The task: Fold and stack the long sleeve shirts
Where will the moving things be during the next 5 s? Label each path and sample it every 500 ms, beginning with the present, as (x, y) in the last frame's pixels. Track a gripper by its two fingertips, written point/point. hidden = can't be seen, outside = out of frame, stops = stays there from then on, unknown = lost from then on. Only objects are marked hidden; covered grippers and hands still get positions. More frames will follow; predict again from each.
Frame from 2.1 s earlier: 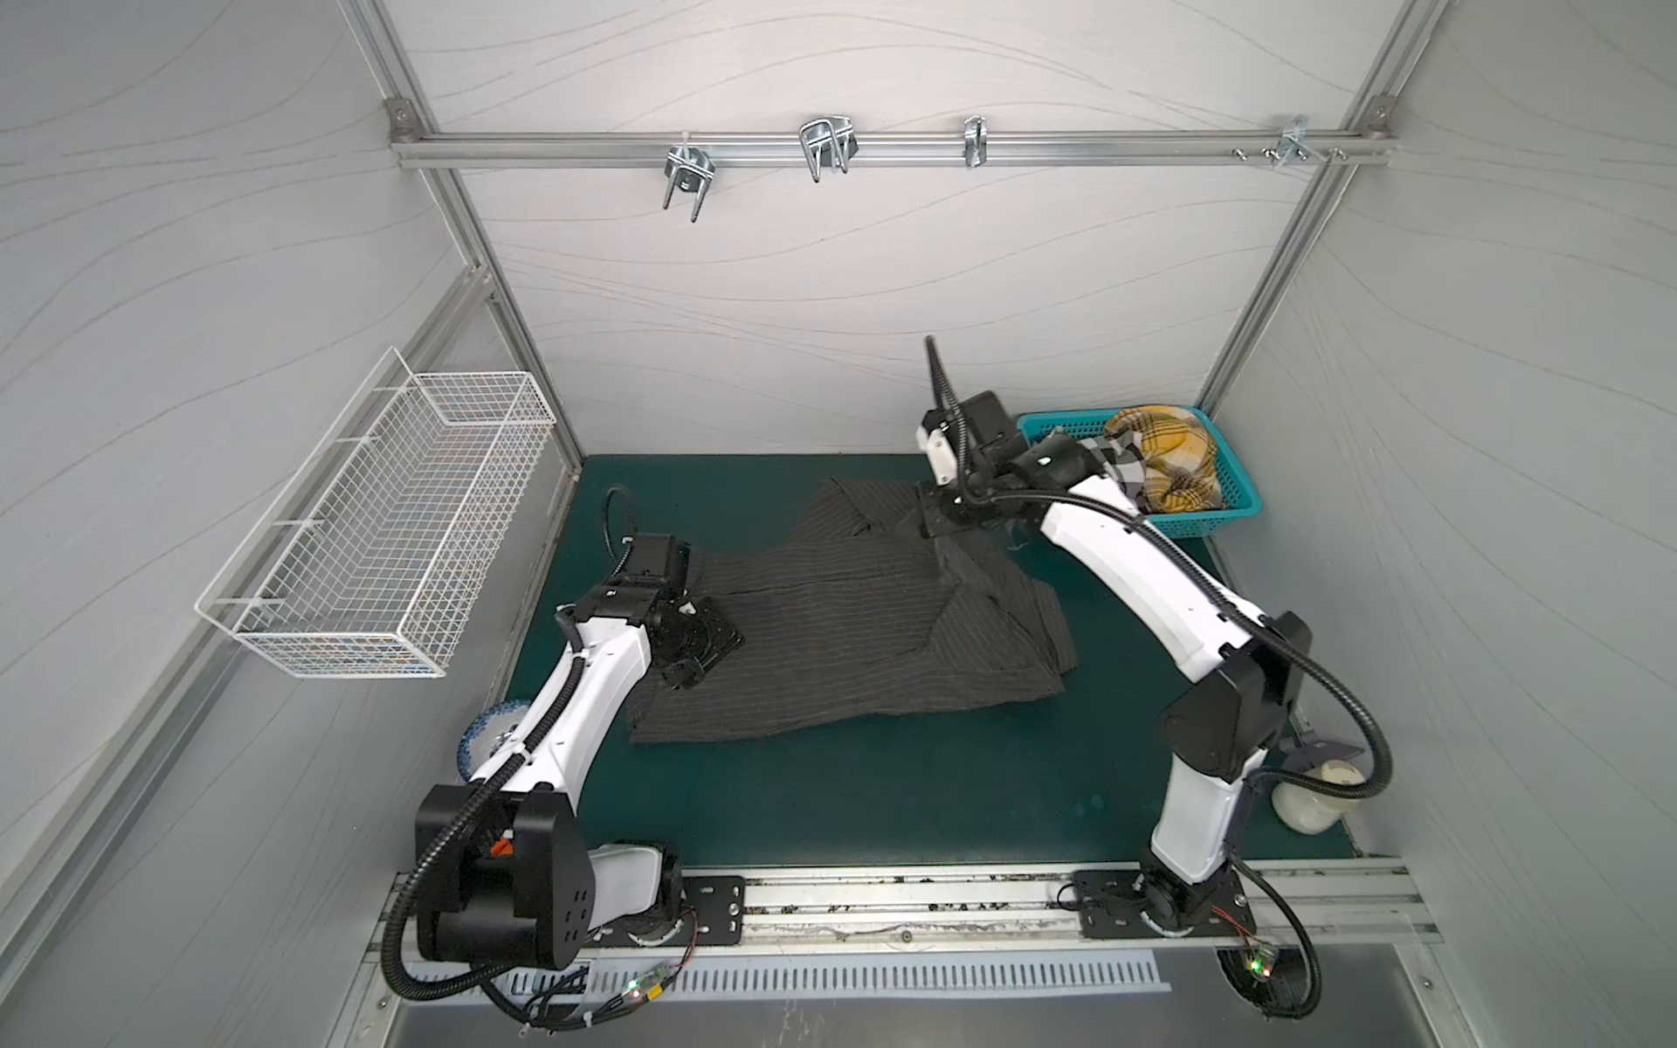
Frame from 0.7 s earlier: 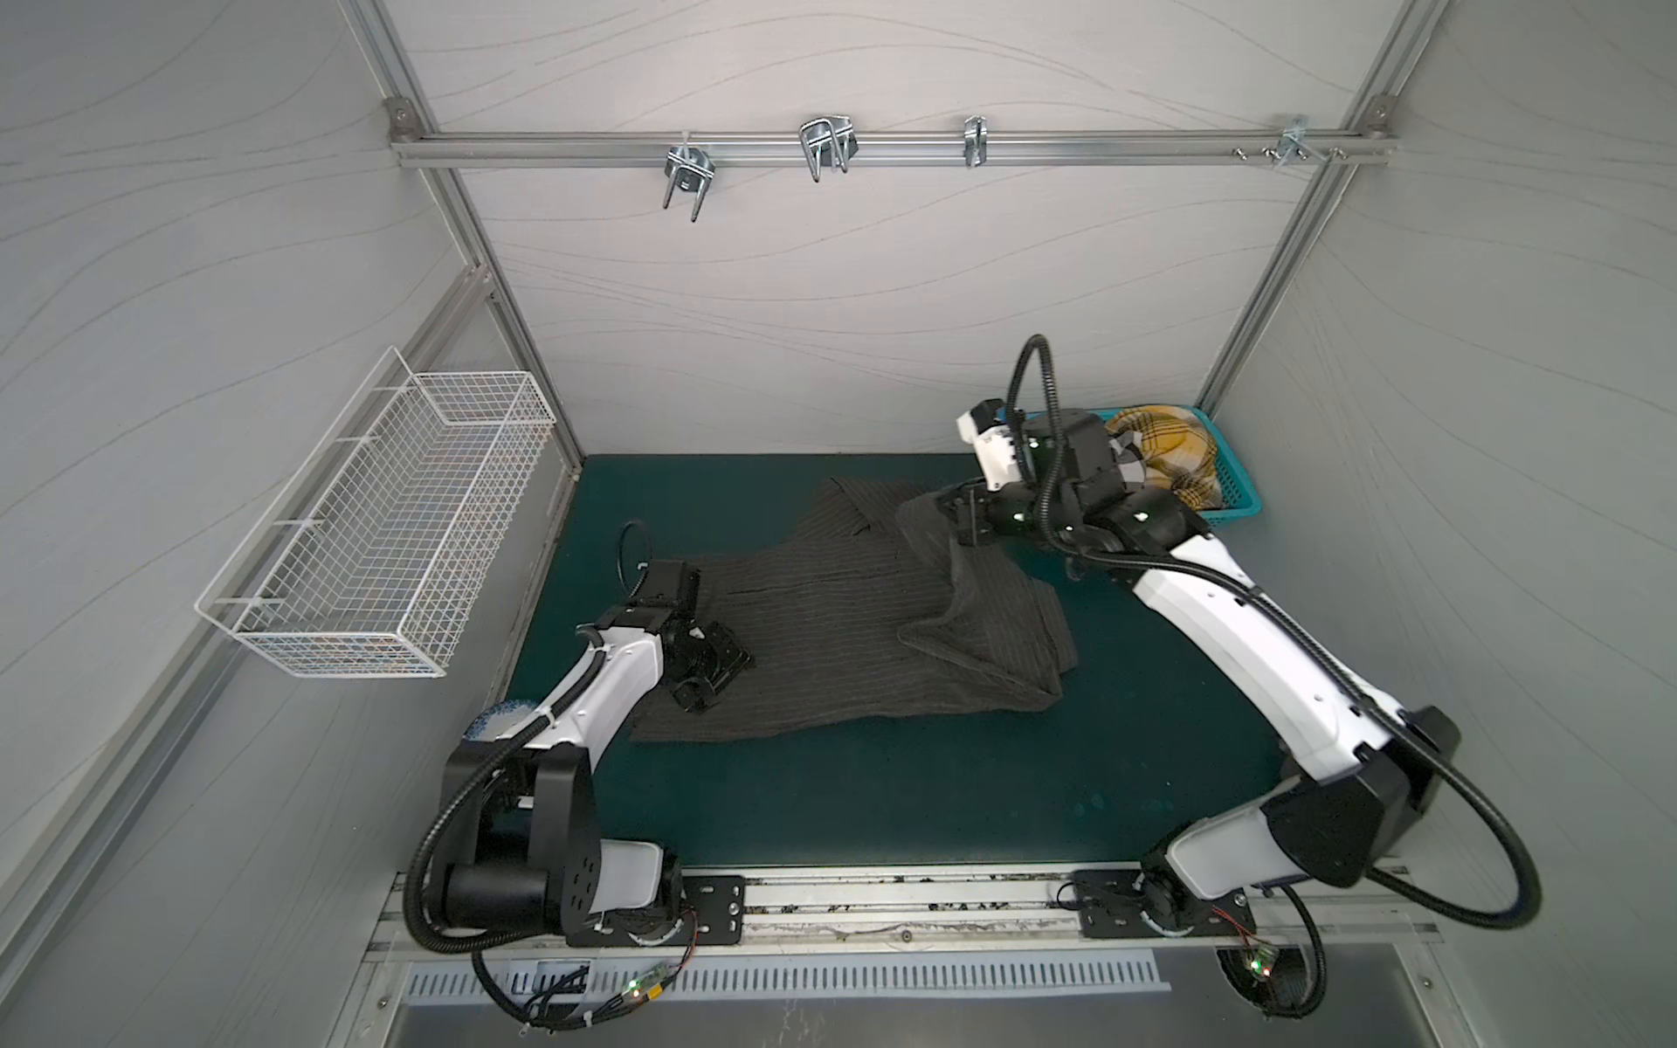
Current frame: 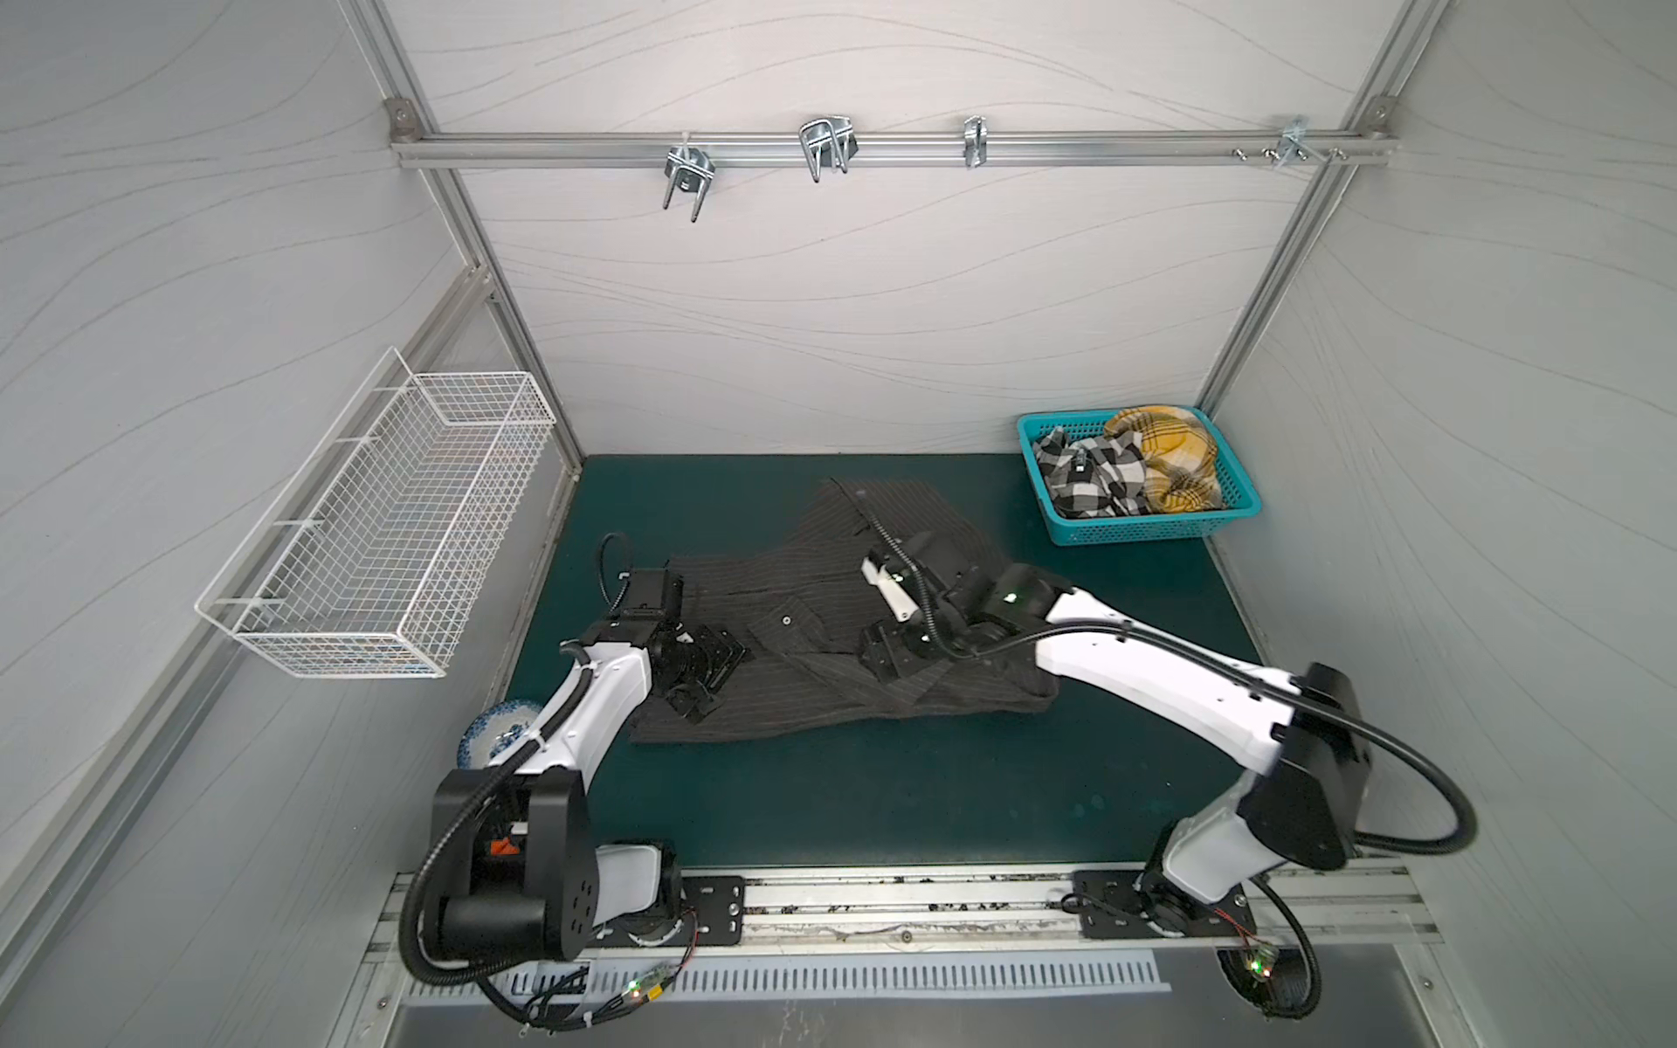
left gripper: (742, 658)/(700, 715) (770, 624)/(734, 668) (768, 610)/(750, 637) (766, 580)/(759, 588) (745, 546)/(739, 554) (726, 525)/(721, 533) (713, 557)/(708, 565) (696, 577)/(691, 585) (689, 573)/(683, 581) (686, 596)/(681, 604) (671, 679)/(666, 686)
right gripper: (865, 647)/(888, 679) (951, 676)/(975, 705) (959, 674)/(983, 702) (974, 674)/(999, 701) (998, 663)/(1018, 694) (1016, 655)/(1031, 689) (1011, 657)/(1027, 691) (1008, 654)/(1024, 688) (1007, 652)/(1022, 685) (1004, 653)/(1019, 681) (1024, 655)/(1038, 673)

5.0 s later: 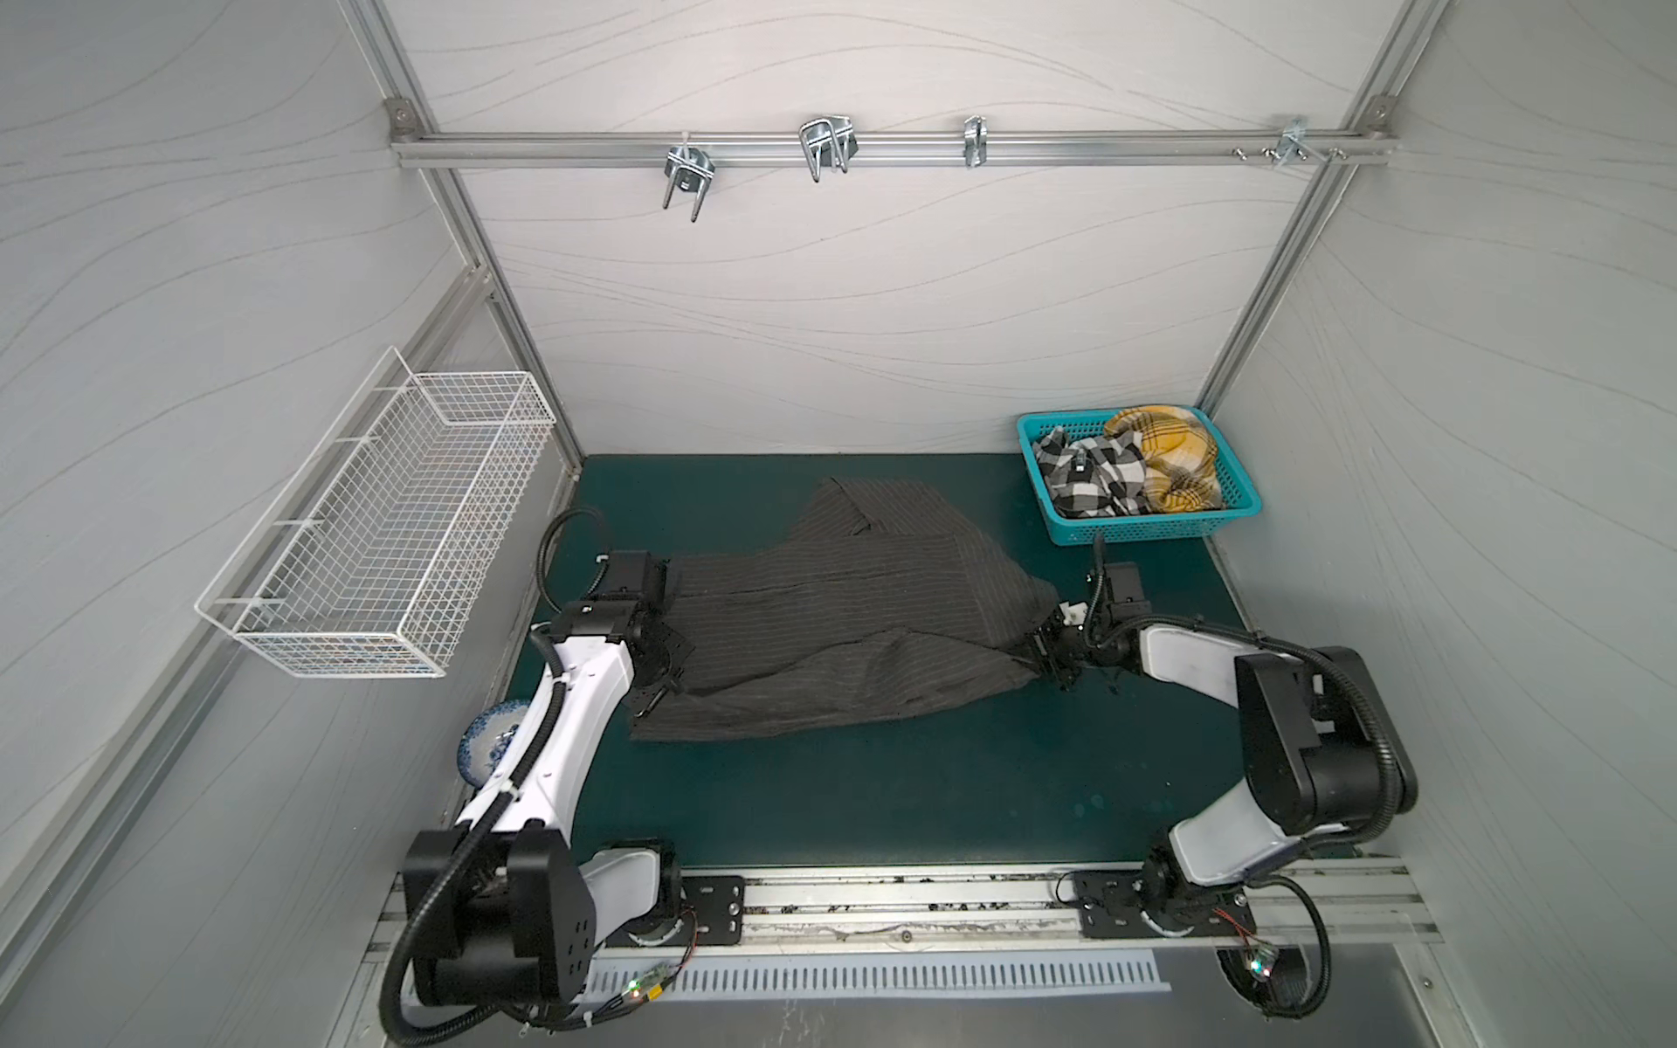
dark gray striped shirt: (849, 621) (844, 618) (849, 621) (849, 621) (849, 621) (850, 624) (851, 632) (853, 640) (856, 646) stops
left gripper: (671, 679)/(666, 686) (671, 532)/(666, 540) (663, 665)/(658, 673) (653, 689)/(648, 697) (650, 709)/(645, 717) (661, 712)/(651, 726) (688, 705)/(665, 734) (715, 698)/(680, 742) (722, 658)/(680, 707) (701, 566)/(657, 607) (699, 545)/(657, 581)
right gripper: (1024, 655)/(1038, 673) (1043, 663)/(1053, 679) (1043, 668)/(1053, 681) (1035, 670)/(1045, 683) (1030, 670)/(1041, 683) (1019, 679)/(1029, 692) (1017, 692)/(1029, 705) (1015, 705)/(1028, 718) (1012, 678)/(1036, 697) (1007, 591)/(1057, 625) (998, 582)/(1057, 617)

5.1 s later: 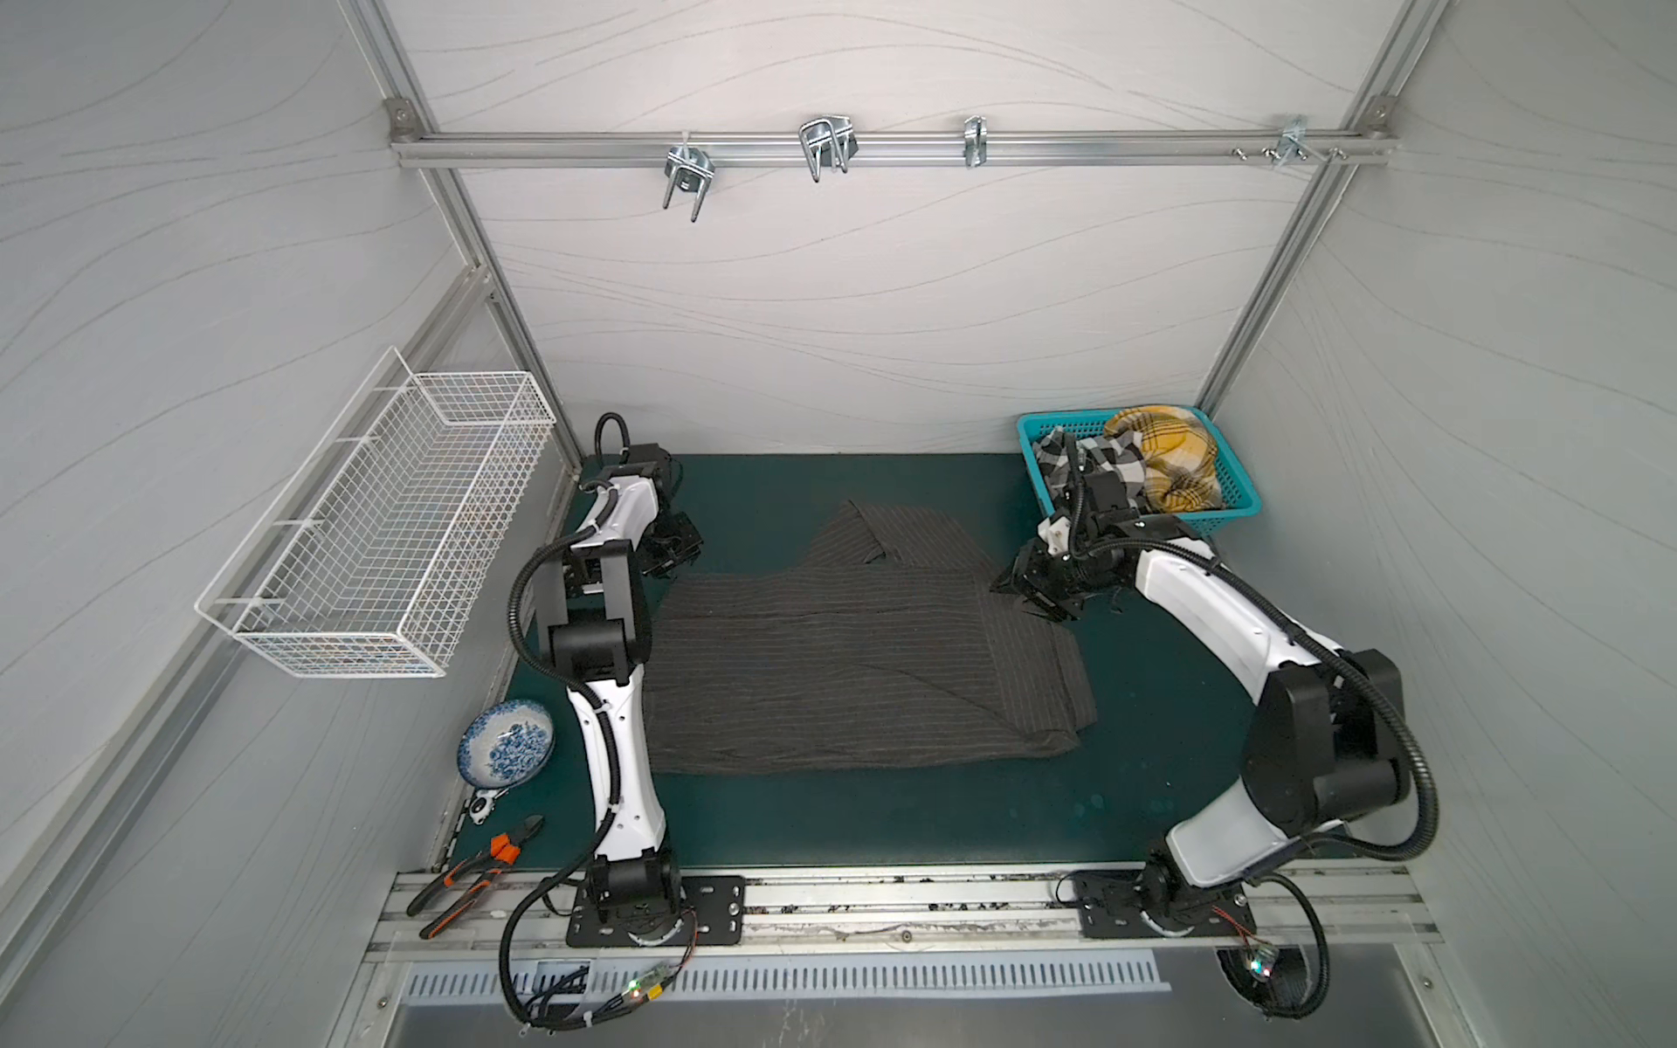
dark gray striped shirt: (862, 652) (862, 652) (862, 652) (862, 652) (862, 652) (858, 656) (858, 673) stops
left gripper: (700, 545)/(658, 579) (698, 548)/(657, 583) (701, 545)/(657, 582) (707, 543)/(661, 580) (698, 544)/(657, 581) (662, 568)/(654, 576) (655, 616)/(647, 624) (648, 654)/(632, 674) (656, 648)/(623, 691) (666, 646)/(626, 694) (679, 658)/(639, 707)
right gripper: (996, 584)/(1056, 618) (986, 555)/(1042, 583) (973, 538)/(1021, 552) (975, 543)/(1013, 551) (977, 544)/(1002, 552) (990, 534)/(998, 540) (1009, 580)/(1017, 586) (1017, 640)/(1030, 648) (1011, 637)/(1048, 654) (974, 596)/(1031, 614) (901, 553)/(949, 558)

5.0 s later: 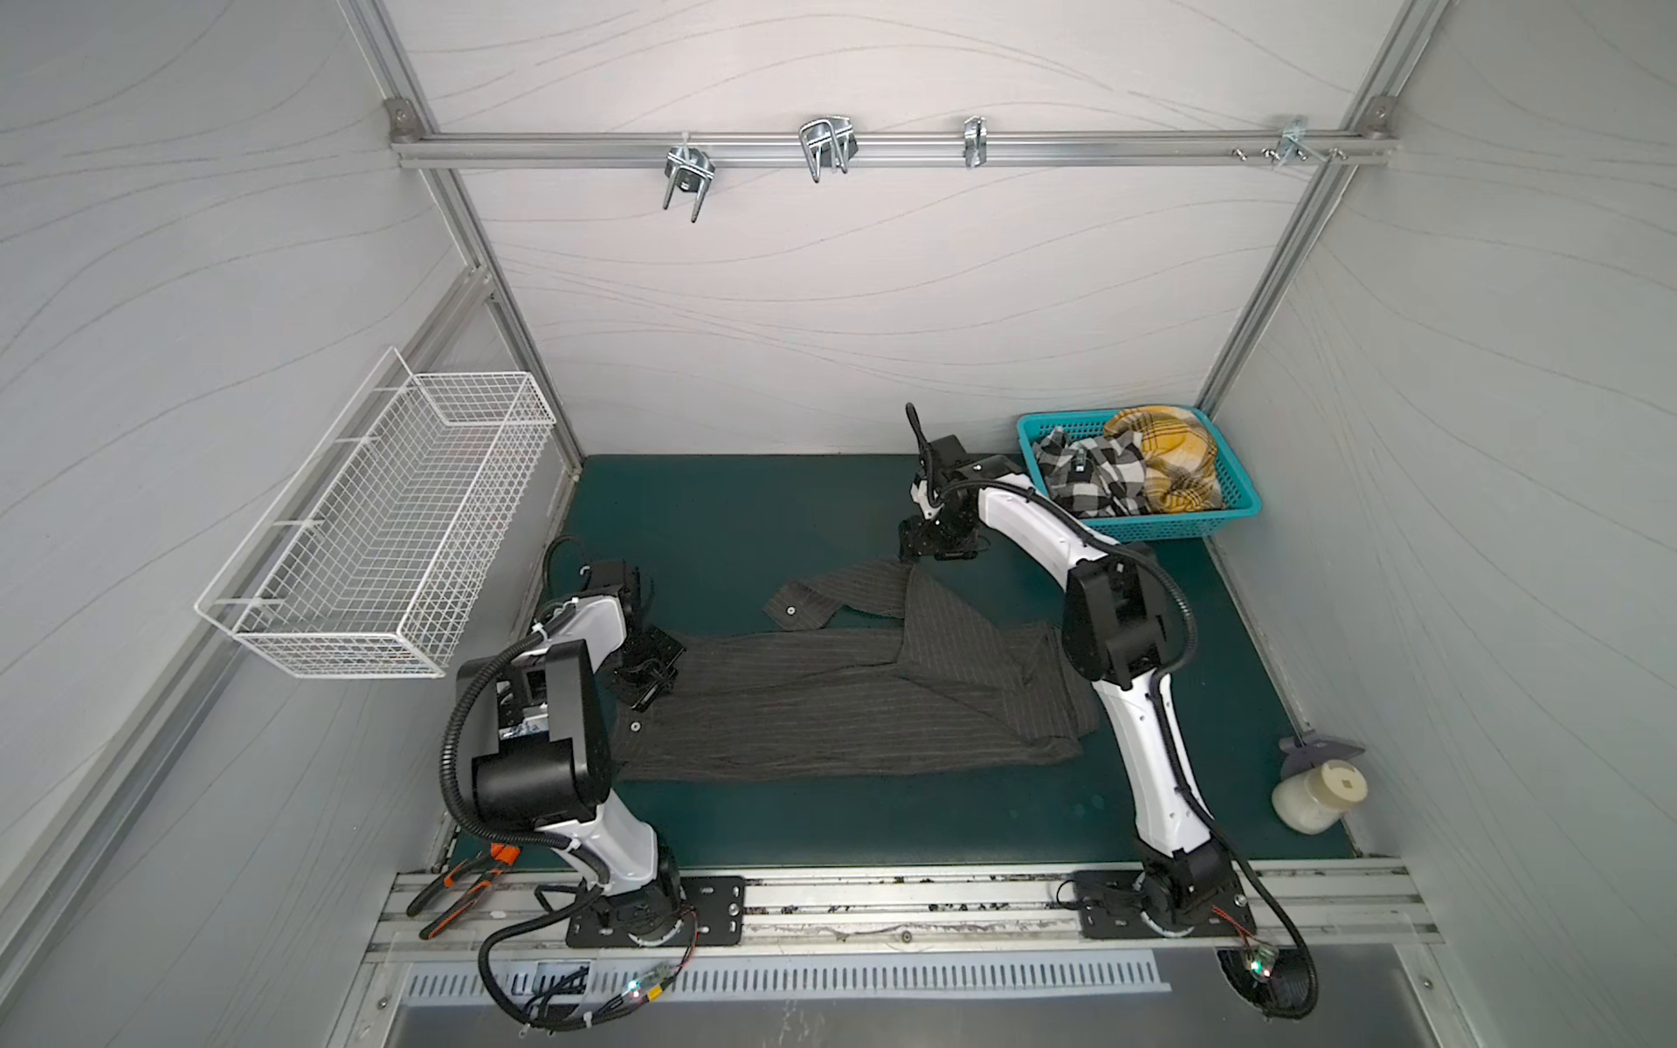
left gripper: (679, 658)/(639, 707) (679, 658)/(639, 707) (681, 654)/(640, 705) (690, 637)/(645, 691) (692, 627)/(648, 680) (694, 631)/(649, 685) (756, 634)/(709, 678) (851, 646)/(799, 668) (930, 672)/(878, 665) (916, 681)/(876, 669) (905, 679)/(878, 670)
right gripper: (901, 553)/(949, 558) (907, 585)/(920, 589) (888, 646)/(906, 660) (881, 592)/(918, 615) (864, 597)/(885, 607) (858, 582)/(870, 590) (895, 609)/(922, 621) (942, 648)/(987, 662) (971, 676)/(1021, 686) stops

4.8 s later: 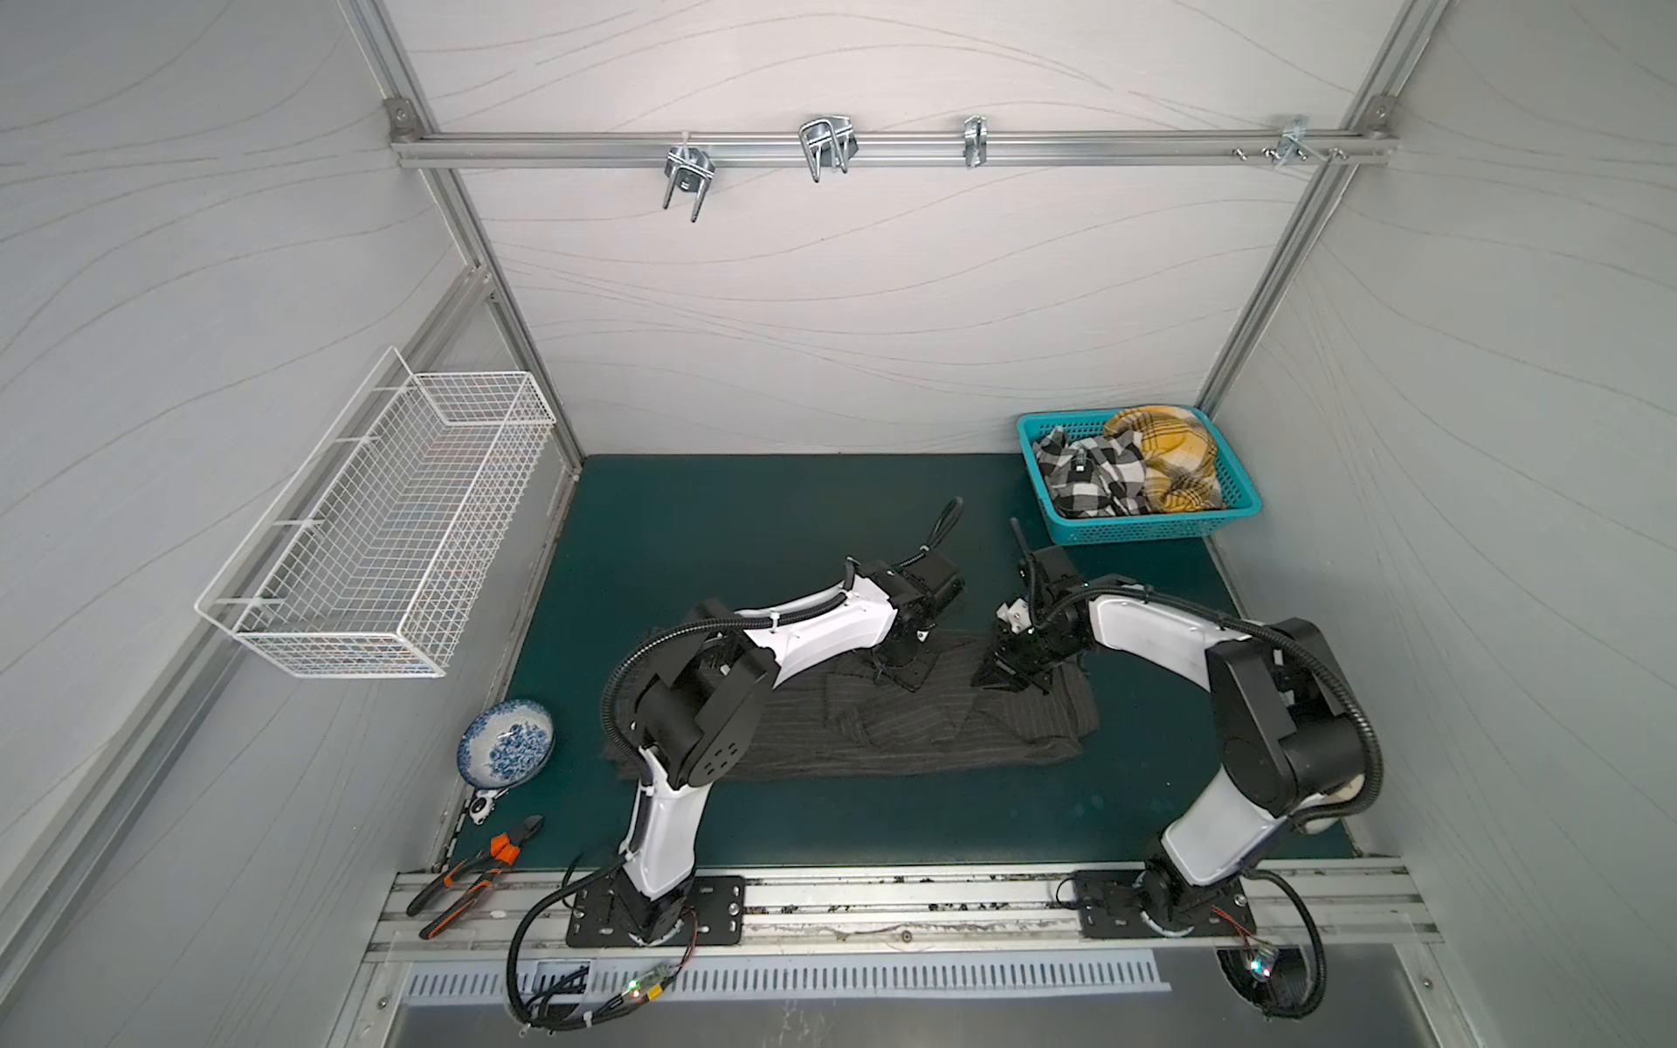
left gripper: (914, 684)/(878, 671) (885, 664)/(874, 662) (831, 565)/(823, 569) (810, 579)/(802, 585) (810, 561)/(804, 569) (790, 583)/(785, 591) (807, 582)/(802, 590) (838, 572)/(834, 580) (851, 560)/(848, 570) (823, 556)/(815, 578) (779, 610)/(750, 651)
right gripper: (975, 681)/(1027, 689) (976, 678)/(1028, 687) (988, 633)/(1040, 658) (1001, 627)/(1057, 660) (1003, 642)/(1060, 670) (969, 644)/(1025, 666) (899, 610)/(945, 630) (871, 567)/(897, 585) (870, 546)/(886, 556) (889, 558)/(910, 570) (876, 638)/(899, 651)

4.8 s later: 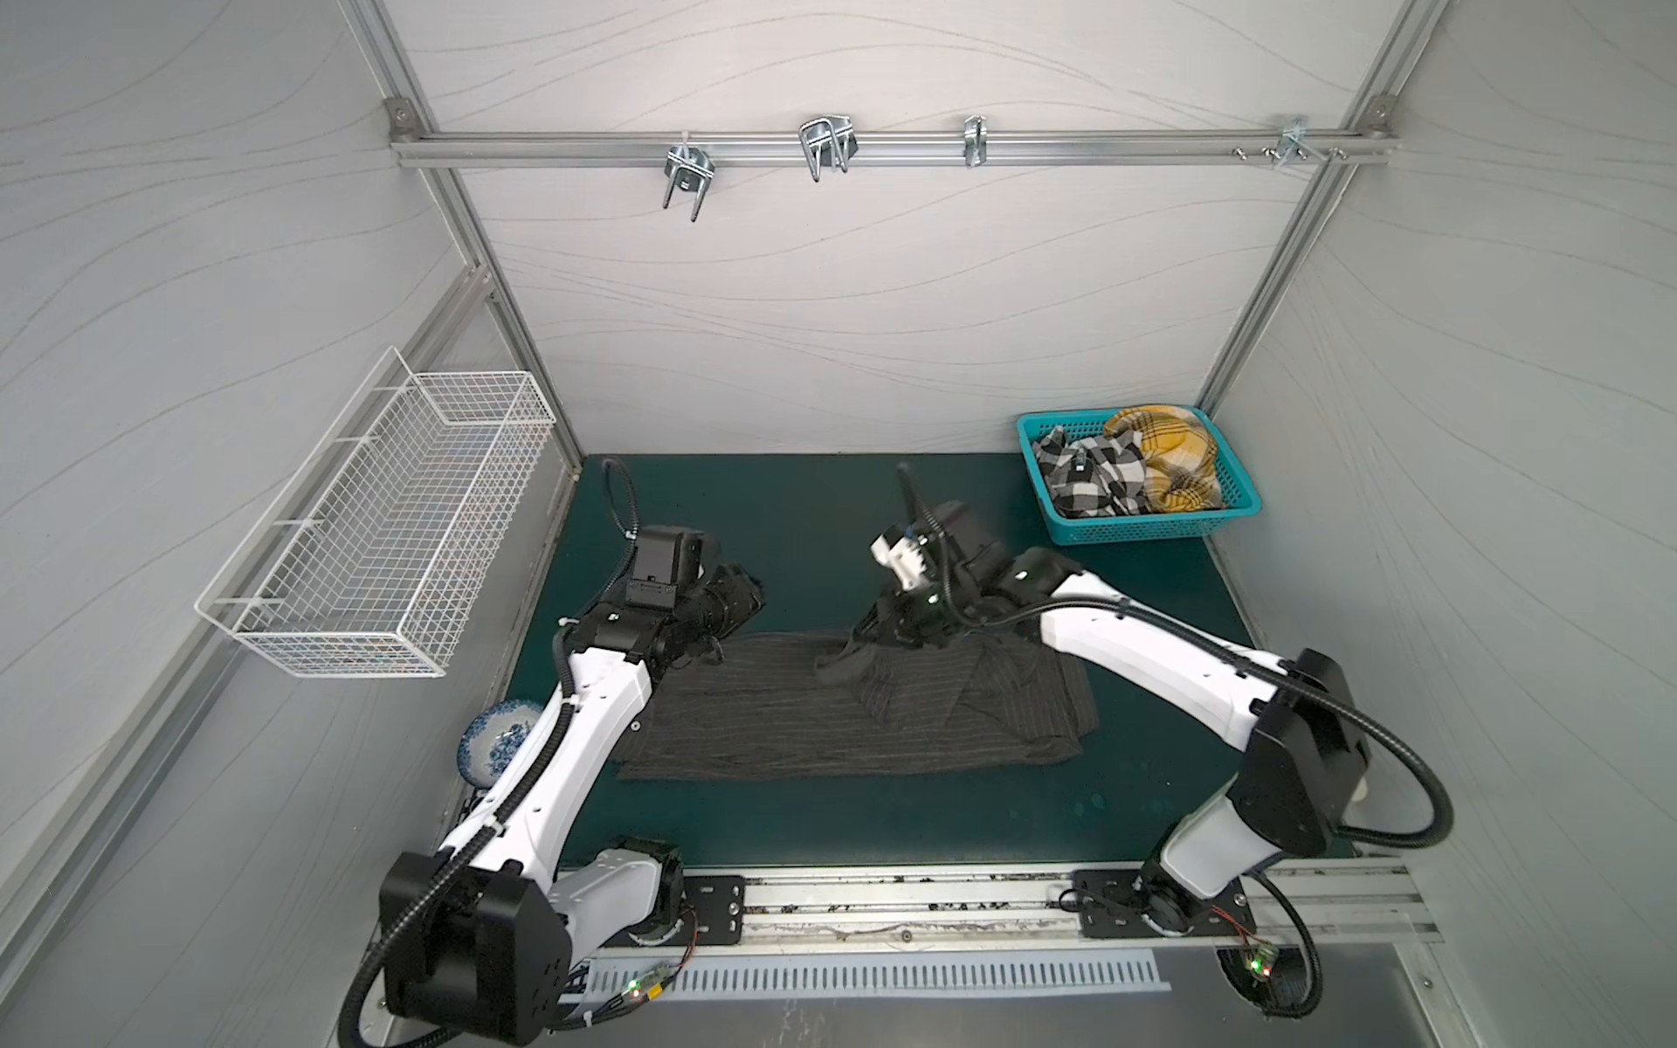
left gripper: (763, 584)/(742, 624) (811, 661)/(767, 707) (843, 717)/(784, 766) (844, 720)/(796, 762) (839, 685)/(816, 702) (773, 658)/(762, 663) (773, 686)/(734, 729) (786, 692)/(736, 750) (784, 699)/(736, 753) (777, 706)/(740, 746) (756, 665)/(734, 688)
right gripper: (854, 634)/(870, 645) (919, 647)/(958, 665) (963, 660)/(1019, 682) (969, 675)/(1026, 694) (978, 681)/(1034, 702) (983, 681)/(1038, 701) (979, 677)/(1036, 698) (977, 676)/(1035, 697) (977, 676)/(1035, 697) (977, 676)/(1035, 697) (989, 652)/(1045, 680)

